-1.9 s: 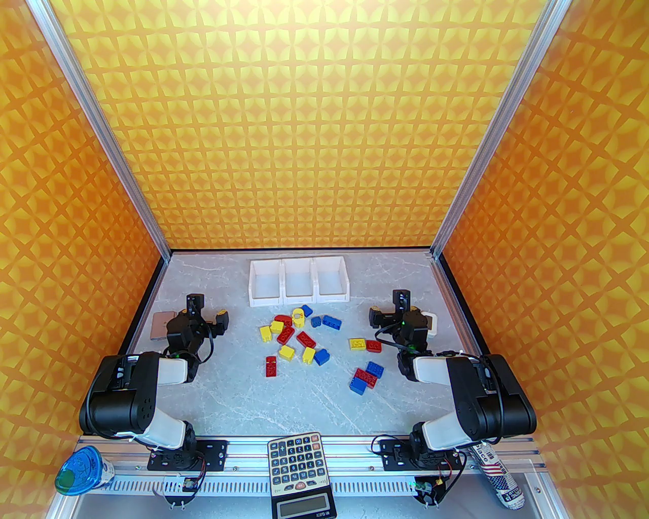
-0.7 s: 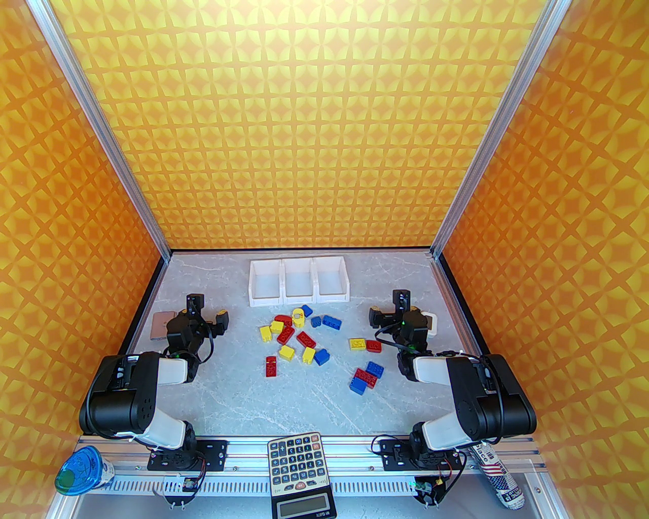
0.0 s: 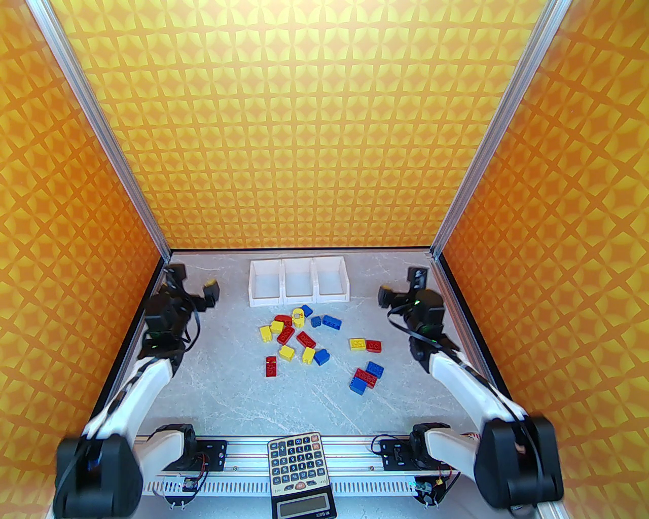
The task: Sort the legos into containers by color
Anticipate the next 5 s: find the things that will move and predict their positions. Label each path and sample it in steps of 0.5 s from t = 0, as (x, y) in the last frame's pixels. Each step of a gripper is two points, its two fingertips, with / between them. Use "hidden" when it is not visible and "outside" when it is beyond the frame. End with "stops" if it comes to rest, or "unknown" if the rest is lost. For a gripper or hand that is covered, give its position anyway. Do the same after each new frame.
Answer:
long blue lego brick: (332, 322) (332, 322) (332, 322) hidden (332, 322) (334, 312) (336, 299) (339, 286) stops
left gripper: (170, 282)/(212, 283) (205, 263)/(245, 266) (214, 276)/(254, 278) (225, 288)/(262, 291) (233, 295)/(268, 297) (236, 298)/(270, 300) (239, 301)/(271, 303) (241, 304)/(273, 305) (240, 312)/(270, 314) (239, 319)/(268, 322) (249, 344)/(276, 348)
right gripper: (384, 289)/(424, 287) (372, 291)/(409, 287) (343, 316)/(371, 309) (330, 321)/(353, 312) (327, 321)/(346, 314) (329, 313)/(345, 306) (332, 302)/(346, 296) (336, 291)/(347, 286) (334, 285)/(348, 281) (332, 280)/(350, 275) (337, 297)/(358, 291)

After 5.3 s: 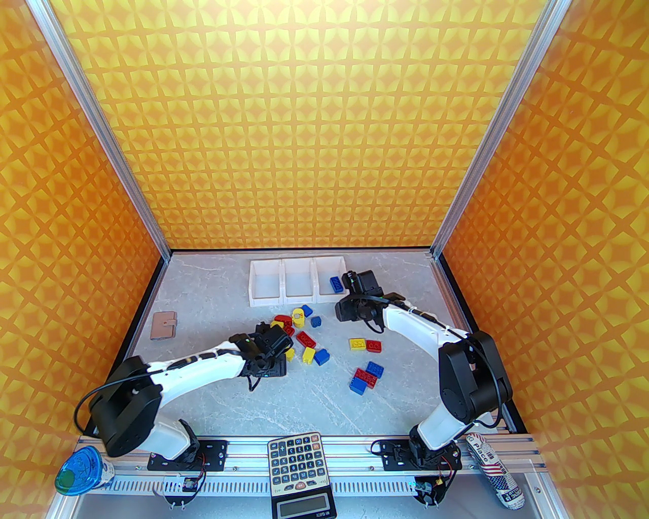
long red lego brick: hidden (271, 366) (271, 364) hidden hidden hidden (268, 284) stops
left gripper: (257, 361)/(282, 365) (261, 363)/(283, 366) (264, 361)/(279, 363) (256, 334)/(269, 335) (249, 307)/(264, 308) (249, 290)/(267, 292) (250, 288)/(270, 290) (252, 308)/(273, 310) (255, 327)/(276, 329) (258, 332)/(274, 332) (260, 332)/(272, 332)
right gripper: (340, 309)/(363, 303) (337, 311)/(360, 305) (337, 310)/(361, 304) (340, 314)/(363, 308) (339, 318)/(363, 311) (336, 318)/(360, 311) stops

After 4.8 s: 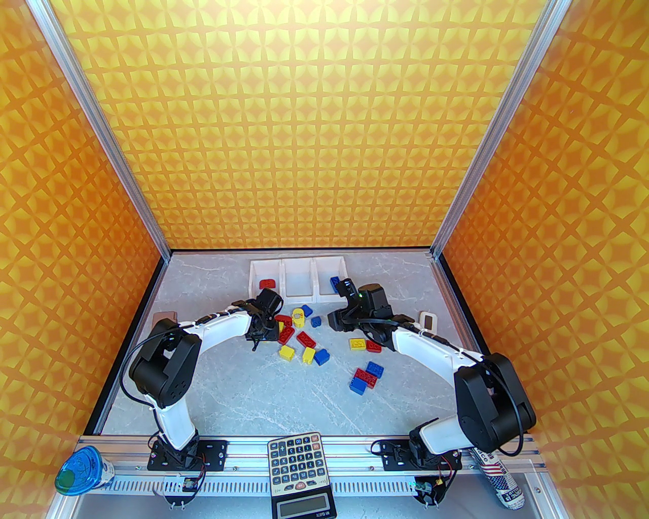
rounded yellow lego brick: (266, 334) hidden hidden hidden (294, 279) stops
left gripper: (260, 332)/(272, 332) (260, 331)/(272, 331) (260, 319)/(273, 319) (278, 286)/(291, 286) (286, 274)/(305, 275) (265, 293)/(287, 295) (247, 314)/(272, 317) (244, 318)/(270, 321) stops
right gripper: (332, 319)/(357, 311) (333, 320)/(358, 312) (334, 321)/(359, 312) (335, 322)/(360, 313) (336, 322)/(361, 313) (329, 322)/(353, 313) (316, 325)/(338, 317) (311, 324)/(330, 318) (310, 324)/(325, 319) (312, 320)/(323, 316) (316, 300)/(330, 296)

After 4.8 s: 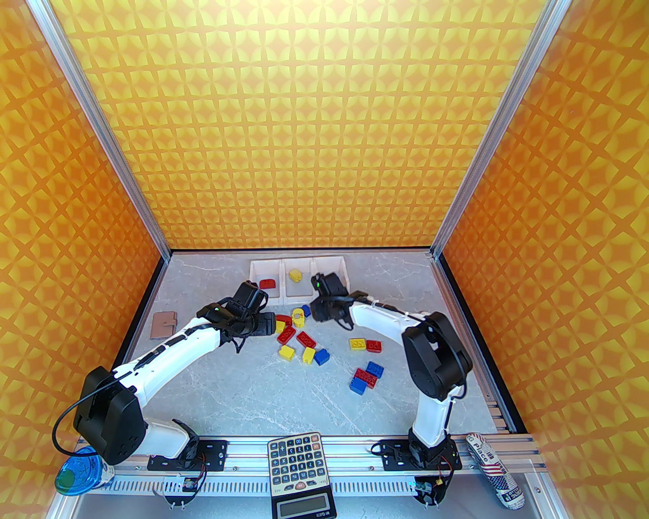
square blue lego brick: (321, 357) (321, 357) (321, 357) hidden hidden hidden hidden hidden hidden hidden (327, 276)
left gripper: (246, 318)/(272, 321) (251, 322)/(277, 326) (271, 331)/(294, 340) (303, 345)/(324, 359) (316, 350)/(337, 365) (316, 351)/(333, 362) (318, 347)/(330, 356) (321, 323)/(333, 331) (323, 283)/(334, 288) (322, 262)/(334, 265) (313, 262)/(331, 265)
right gripper: (314, 311)/(326, 307) (319, 284)/(336, 280) (332, 287)/(352, 283) (347, 308)/(371, 303) (357, 316)/(384, 311) (361, 317)/(389, 313) (363, 318)/(392, 314) (366, 320)/(395, 316) (370, 323)/(399, 319) stops

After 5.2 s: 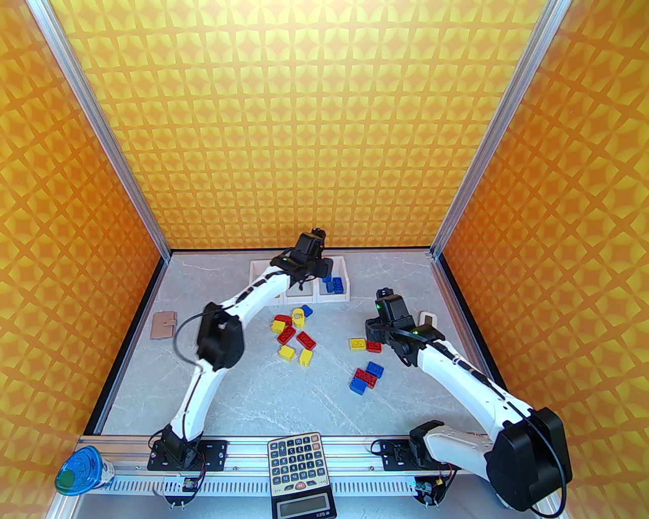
short red lego brick: (373, 346) hidden hidden hidden hidden hidden hidden hidden hidden hidden (267, 292)
left gripper: (307, 264)/(330, 267) (294, 280)/(319, 283) (281, 297)/(308, 300) (275, 303)/(303, 306) (274, 304)/(302, 307) (270, 307)/(297, 310) (265, 311)/(293, 315) (259, 313)/(288, 317) (253, 315)/(282, 319) (241, 316)/(271, 320) (229, 317)/(261, 321)
right gripper: (370, 326)/(399, 322) (368, 334)/(393, 331) (365, 342)/(387, 339) (363, 340)/(382, 338) (361, 332)/(379, 330) (353, 309)/(370, 308) (340, 280)/(356, 279) (328, 266)/(343, 265) (287, 265)/(301, 263) (274, 270)/(291, 267) (261, 276)/(280, 272)

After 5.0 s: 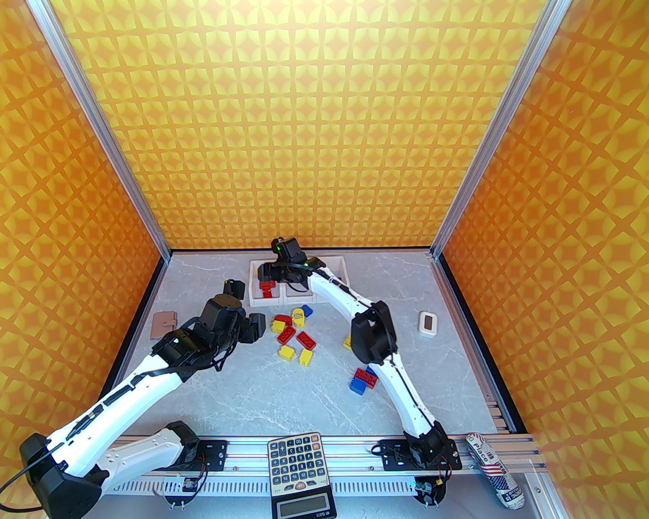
square yellow lego brick: (287, 353) (287, 353) hidden hidden hidden hidden hidden hidden hidden (294, 284) (293, 287)
left gripper: (229, 317)/(261, 321) (250, 334)/(277, 341) (267, 345)/(291, 355) (276, 348)/(295, 358) (282, 349)/(296, 357) (281, 336)/(294, 343) (273, 313)/(287, 319) (277, 294)/(290, 300) (287, 274)/(299, 278) (286, 270)/(306, 274) (261, 292)/(286, 296)
right gripper: (261, 276)/(280, 272) (305, 295)/(328, 290) (333, 309)/(360, 304) (341, 315)/(369, 310) (343, 316)/(371, 311) (344, 317)/(373, 312) (345, 317)/(373, 312) (346, 318)/(375, 313) (345, 327)/(374, 322) (344, 333)/(373, 327) (322, 348)/(348, 341)

